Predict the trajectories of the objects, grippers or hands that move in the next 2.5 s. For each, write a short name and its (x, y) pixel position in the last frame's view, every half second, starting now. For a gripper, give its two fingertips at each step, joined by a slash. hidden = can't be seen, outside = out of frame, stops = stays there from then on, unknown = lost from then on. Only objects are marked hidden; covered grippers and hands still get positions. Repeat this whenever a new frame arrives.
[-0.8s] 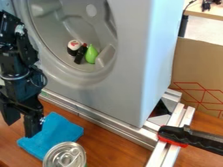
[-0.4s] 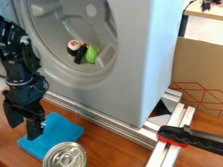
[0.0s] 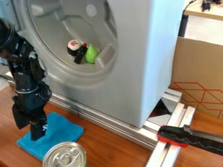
blue folded cloth: (51, 137) (49, 137) (48, 137) (33, 138) (28, 138) (29, 136)
black robot gripper: (35, 140)/(21, 128) (40, 143)/(25, 132) (44, 146)/(29, 136) (28, 146)/(13, 136) (23, 145)/(8, 135) (26, 142)/(9, 132)

